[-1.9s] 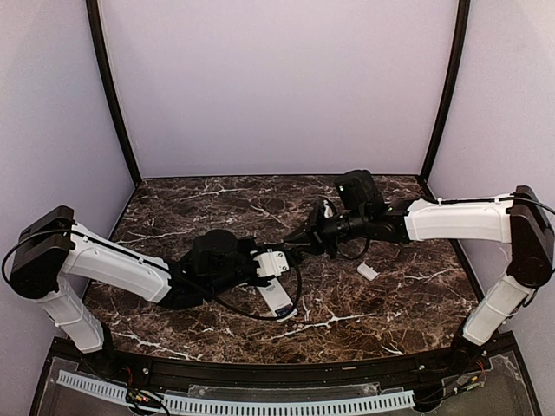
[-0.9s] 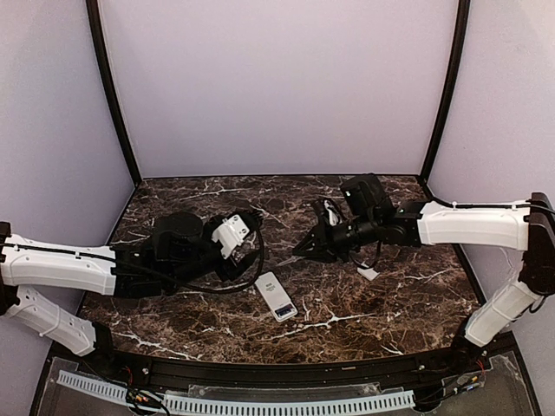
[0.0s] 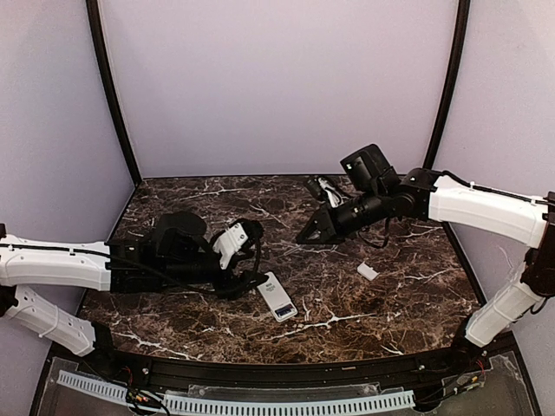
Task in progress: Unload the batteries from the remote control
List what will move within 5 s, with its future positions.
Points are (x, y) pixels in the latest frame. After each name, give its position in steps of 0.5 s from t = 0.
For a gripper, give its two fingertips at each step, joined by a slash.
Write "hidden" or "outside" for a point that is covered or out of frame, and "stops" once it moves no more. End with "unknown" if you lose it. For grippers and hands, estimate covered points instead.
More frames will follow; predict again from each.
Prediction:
small clear-handled screwdriver: (307, 238) (309, 244) (314, 246) (321, 250) (322, 253) (320, 254) (318, 258) (319, 255) (313, 271) (305, 276) (304, 280)
left gripper: (268, 278)/(263, 274) (303, 258)/(295, 243) (307, 261)/(303, 246) (310, 268)/(309, 260) (310, 269)/(309, 262) (310, 275)/(306, 269) (293, 287)/(288, 282) (269, 287)/(265, 283) (257, 301)/(254, 296) (260, 312)/(255, 307) (264, 315)/(260, 310)
right gripper: (296, 239)/(299, 244) (299, 245)/(303, 250) (305, 245)/(309, 252) (315, 247)/(318, 256) (314, 252)/(318, 260) (313, 254)/(317, 261) (314, 256)/(317, 262) (316, 253)/(319, 258) (308, 271)/(312, 275) (300, 278)/(303, 282) (299, 283)/(303, 287)

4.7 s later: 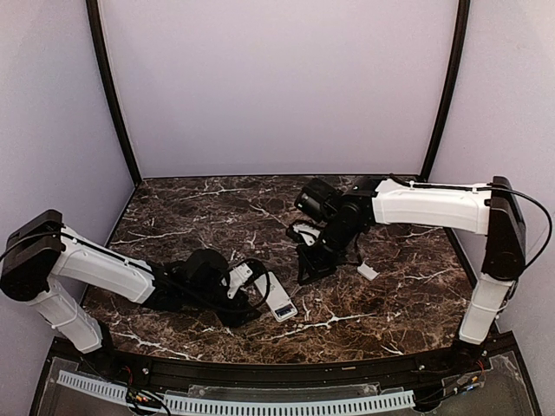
blue battery: (284, 309) (284, 309) (284, 309) (284, 309) (284, 309) (283, 310) (282, 310) (280, 310) (276, 310) stops
dark battery: (285, 313) (285, 313) (285, 313) (285, 313) (285, 313) (285, 313) (283, 314) (280, 314) (275, 314) stops
small clear-handled screwdriver: (304, 278) (304, 282) (304, 284) (304, 285) (304, 286) (305, 288) (308, 290) (310, 294) (309, 299) stops
left gripper: (262, 315)/(258, 310) (266, 314)/(262, 309) (270, 312)/(266, 307) (271, 309)/(268, 303) (273, 307)/(269, 301) (274, 305)/(270, 300) (275, 303)/(271, 299) (276, 302)/(273, 298) (277, 302)/(273, 298) (273, 303)/(269, 299) (266, 307)/(263, 302)
right gripper: (298, 281)/(303, 285) (299, 284)/(303, 288) (299, 287)/(303, 291) (298, 287)/(303, 291) (299, 287)/(303, 292) (300, 289)/(304, 294) (302, 292)/(307, 295) (305, 295)/(309, 299) (303, 299)/(307, 304) stops

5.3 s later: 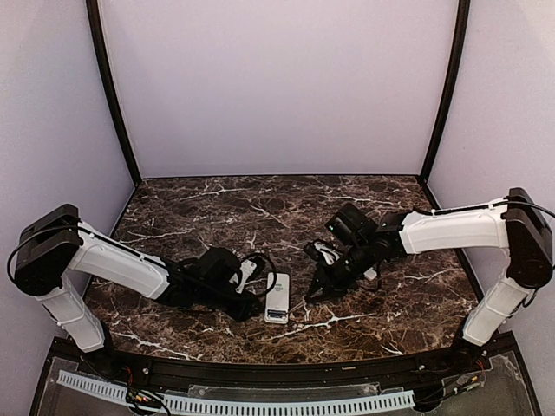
white remote control: (277, 298) (281, 297) (287, 298) (292, 300) (294, 301) stops
blue battery: (277, 313) (281, 312) (280, 311) (280, 311) (285, 312) (295, 312) (305, 311) (337, 323) (361, 326) (374, 329) (382, 330)
dark battery: (277, 316) (281, 315) (278, 314) (277, 315) (281, 316) (288, 318) (294, 320) stops
small clear-handled screwdriver: (310, 298) (311, 294) (309, 294) (311, 298) (312, 293) (313, 278) (313, 263) (315, 261) (315, 262) (312, 265) (311, 265)
left gripper: (264, 310)/(261, 305) (269, 309)/(266, 304) (272, 306)/(269, 300) (275, 304)/(271, 299) (278, 306)/(274, 301) (282, 310)/(278, 305) (285, 314)/(282, 308) (282, 309)/(279, 304) (280, 299)/(276, 294) (289, 289)/(285, 283) (299, 276)/(297, 269)
right gripper: (304, 298)/(308, 303) (306, 295)/(309, 299) (304, 295)/(307, 300) (306, 298)/(309, 303) (306, 292)/(309, 297) (305, 276)/(307, 281) (304, 260)/(305, 265) (308, 259)/(309, 264) (307, 260)/(308, 266) (304, 264)/(305, 269) (302, 265)/(305, 271)

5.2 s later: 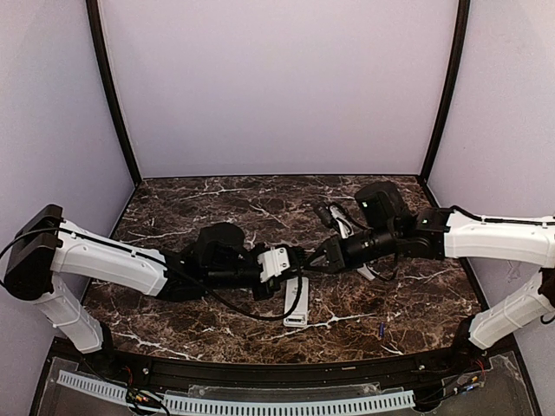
small clear-handled screwdriver: (312, 263) (316, 267) (317, 269) (315, 266) (314, 262) (315, 261) (315, 260) (316, 261) (326, 252) (340, 247) (351, 250)
left gripper: (304, 270)/(302, 262) (312, 271)/(309, 264) (316, 272)/(314, 266) (317, 269)/(314, 262) (317, 265)/(314, 258) (317, 263)/(313, 256) (311, 270)/(305, 250) (302, 283)/(290, 241) (282, 282)/(271, 258) (279, 281)/(274, 274) (297, 293)/(283, 286)
right gripper: (304, 263)/(306, 270) (306, 264)/(310, 273) (307, 264)/(313, 273) (307, 261)/(312, 270) (306, 260)/(311, 268) (307, 259)/(311, 267) (308, 259)/(311, 266) (308, 261)/(310, 266) (319, 251)/(321, 256) (333, 246)/(335, 250) (345, 250)/(347, 254)

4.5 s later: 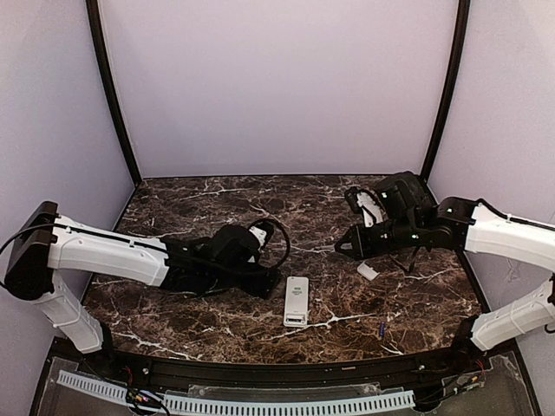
white remote control: (297, 302) (297, 302) (297, 303) (297, 308) (294, 319) (291, 324) (291, 324) (292, 323) (295, 320) stops
dark battery: (295, 320) (294, 320) (290, 320) (280, 319) (271, 321) hidden (267, 322) hidden (296, 300) (300, 300) (304, 301)
small clear-handled screwdriver: (341, 247) (352, 251) (359, 253) (360, 254) (358, 253) (346, 252) (335, 252) (336, 257) (340, 266) (343, 269) (347, 267)
left gripper: (281, 281)/(277, 274) (299, 294)/(284, 287) (310, 304)/(288, 296) (310, 312)/(290, 300) (301, 325)/(290, 310) (283, 336)/(277, 321) (271, 351)/(263, 337) (274, 350)/(267, 336) (285, 328)/(278, 318) (300, 314)/(292, 305) (302, 317)/(297, 307)
right gripper: (334, 246)/(336, 250) (346, 250)/(348, 254) (354, 253)/(356, 257) (356, 253)/(358, 258) (353, 251)/(356, 256) (342, 251)/(344, 256) (331, 251)/(333, 256) (331, 257)/(334, 262) (334, 266)/(338, 271) (337, 269)/(341, 274) (341, 267)/(345, 272)

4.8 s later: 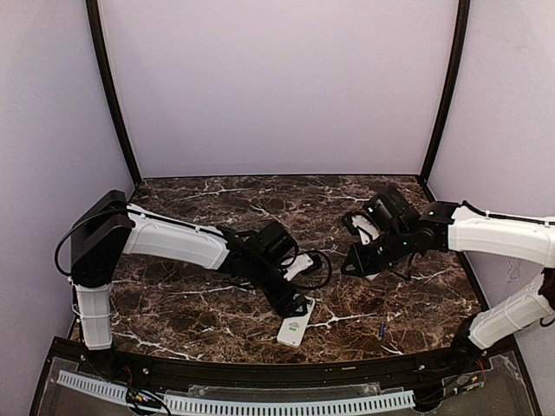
dark battery: (304, 301) (304, 301) (304, 301) hidden hidden hidden (312, 303) (320, 315) (320, 315) (318, 317) (316, 320)
small clear-handled screwdriver: (346, 269) (348, 263) (351, 258) (358, 255) (361, 256) (356, 265) (349, 275) (343, 288) (342, 302) (335, 308) (332, 309)
left gripper: (306, 313)/(298, 304) (293, 324)/(294, 312) (287, 337)/(289, 323) (300, 350)/(282, 339) (299, 349)/(278, 338) (290, 338)/(269, 327) (279, 330)/(264, 317) (271, 333)/(266, 315) (269, 331)/(265, 313) stops
right gripper: (341, 269)/(344, 274) (343, 263)/(346, 268) (346, 258)/(348, 262) (352, 255)/(355, 259) (355, 255)/(358, 260) (350, 264)/(353, 269) (342, 276)/(346, 281) (338, 289)/(343, 293) (337, 304)/(342, 307) (331, 309)/(336, 313) (328, 309)/(333, 313)

